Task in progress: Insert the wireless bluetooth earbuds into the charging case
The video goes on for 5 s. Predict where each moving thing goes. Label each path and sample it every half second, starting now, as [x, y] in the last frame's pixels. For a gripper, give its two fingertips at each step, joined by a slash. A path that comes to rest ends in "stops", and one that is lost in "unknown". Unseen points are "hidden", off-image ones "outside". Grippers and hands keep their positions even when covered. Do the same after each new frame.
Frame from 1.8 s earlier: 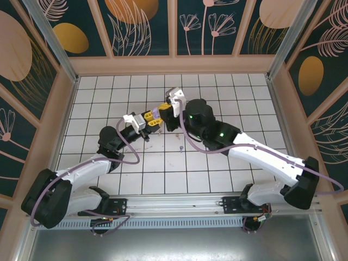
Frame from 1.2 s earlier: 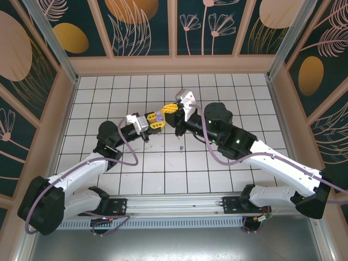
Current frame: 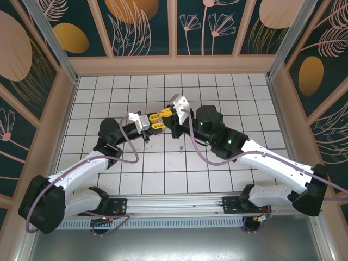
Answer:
purple charging case: [162, 117] [162, 117] [162, 116] [163, 117] [163, 117] [159, 118] [150, 120] [141, 123] stops
robot's left gripper: [166, 118]/[167, 122] [166, 118]/[167, 122] [166, 117]/[167, 121] [167, 118]/[168, 122] [168, 116]/[169, 120] [161, 119]/[163, 122] [146, 122]/[149, 124] [141, 124]/[145, 126] stops
robot's right gripper: [162, 113]/[162, 113] [163, 112]/[163, 112] [163, 112]/[163, 111] [162, 114]/[163, 113] [156, 114]/[169, 102] [184, 88]/[200, 86] [183, 125]/[197, 127] [183, 138]/[192, 140] [179, 144]/[187, 145] [177, 145]/[184, 146] [178, 146]/[184, 147]

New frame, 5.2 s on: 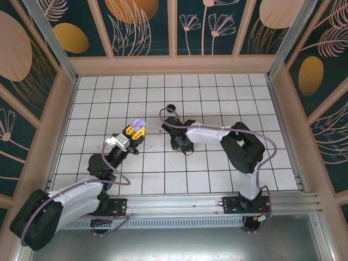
purple charging case: [139, 124] [139, 124] [144, 121] [149, 119] [153, 116] stops
robot's left gripper: [141, 124]/[144, 127] [141, 124]/[144, 127] [143, 122]/[146, 125] [150, 120]/[152, 123] [155, 116]/[158, 119] stops
robot's right gripper: [178, 146]/[184, 147] [180, 147]/[183, 147] [182, 140]/[184, 141] [175, 100]/[178, 101] [163, 95]/[166, 95] [159, 104]/[162, 104] [157, 104]/[160, 104] [155, 107]/[158, 106] [155, 107]/[157, 107] [155, 108]/[157, 108] [155, 110]/[158, 110]

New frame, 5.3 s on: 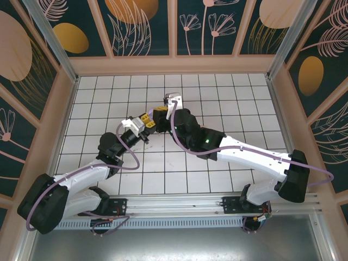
purple charging case: [153, 114] [153, 113] [153, 111] [156, 111] [158, 111] [160, 111] [157, 104] [156, 102] [156, 107] [156, 113] [156, 113]
robot's left gripper: [156, 115]/[159, 118] [156, 112]/[159, 115] [156, 111]/[159, 115] [160, 115]/[162, 119] [163, 118]/[166, 121] [160, 111]/[163, 113] [161, 103]/[163, 104] [155, 102]/[157, 102] [156, 110]/[158, 110] [153, 114]/[158, 112] [140, 107]/[146, 105]
robot's right gripper: [155, 110]/[158, 110] [148, 112]/[159, 109] [154, 98]/[169, 96] [161, 87]/[162, 87] [160, 107]/[161, 107] [194, 101]/[197, 101] [196, 118]/[199, 118] [197, 116]/[200, 117] [198, 115]/[201, 116] [195, 114]/[204, 116] [193, 112]/[205, 116]

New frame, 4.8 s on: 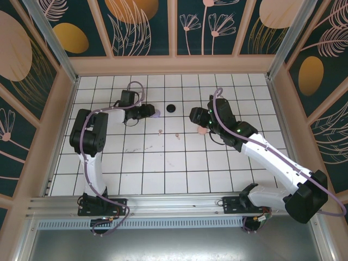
pink charging case: [202, 129] [202, 129] [202, 129] [202, 129] [202, 129] [202, 129] [202, 129] [200, 129] [195, 114] [180, 104] [173, 102]
robot's left gripper: [148, 112]/[154, 111] [132, 94]/[139, 93] [122, 86]/[131, 86] [113, 88]/[129, 87] [109, 89]/[125, 87] [106, 90]/[123, 87] [108, 90]/[125, 87] [113, 93]/[128, 90] [138, 103]/[149, 105] [159, 109]/[168, 114] [164, 107]/[170, 111]
robot's right gripper: [194, 112]/[205, 115] [192, 114]/[205, 118] [193, 115]/[206, 119] [197, 123]/[209, 127] [200, 124]/[212, 130] [198, 124]/[208, 129] [198, 126]/[207, 130] [198, 126]/[205, 130] [194, 108]/[200, 113] [178, 99]/[184, 104] [172, 95]/[177, 101]

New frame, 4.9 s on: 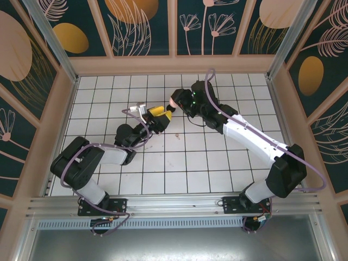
pink charging case: [175, 102] [169, 102] [168, 101] [170, 101] [174, 104] [178, 106] [183, 111] [186, 116] stops
robot's left gripper: [164, 108]/[170, 112] [165, 103]/[171, 107] [167, 102]/[171, 105] [169, 102]/[171, 103] [169, 102]/[171, 103] [172, 106]/[174, 108] [182, 113]/[183, 114] [184, 119]/[185, 120] stops
robot's right gripper: [174, 96]/[179, 101] [168, 97]/[174, 102] [167, 96]/[173, 102] [168, 95]/[173, 101] [166, 93]/[174, 102] [192, 87]/[202, 96] [192, 119]/[204, 116] [188, 120]/[199, 116] [195, 114]/[204, 112] [196, 115]/[204, 113] [187, 118]/[195, 115]

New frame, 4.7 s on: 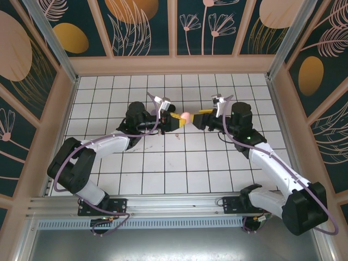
pink charging case: [186, 117] [186, 117] [186, 117] [186, 117] [186, 117] [186, 116] [186, 116] [186, 115] [186, 113] [188, 109] [186, 107]
robot's left gripper: [184, 119]/[185, 121] [184, 118]/[184, 120] [184, 119]/[185, 121] [185, 118]/[185, 120] [185, 118]/[185, 119] [185, 118]/[185, 120] [185, 118]/[185, 120] [185, 118]/[185, 120] [184, 116]/[185, 118] [171, 102]/[181, 111] [148, 91]/[165, 102]
robot's right gripper: [191, 116]/[199, 112] [188, 116]/[196, 114] [196, 116]/[203, 115] [195, 119]/[201, 117] [194, 121]/[199, 119] [192, 118]/[196, 116] [189, 118]/[194, 116] [189, 116]/[192, 115] [188, 114]/[188, 114] [192, 109]/[193, 109] [192, 107]/[192, 107]

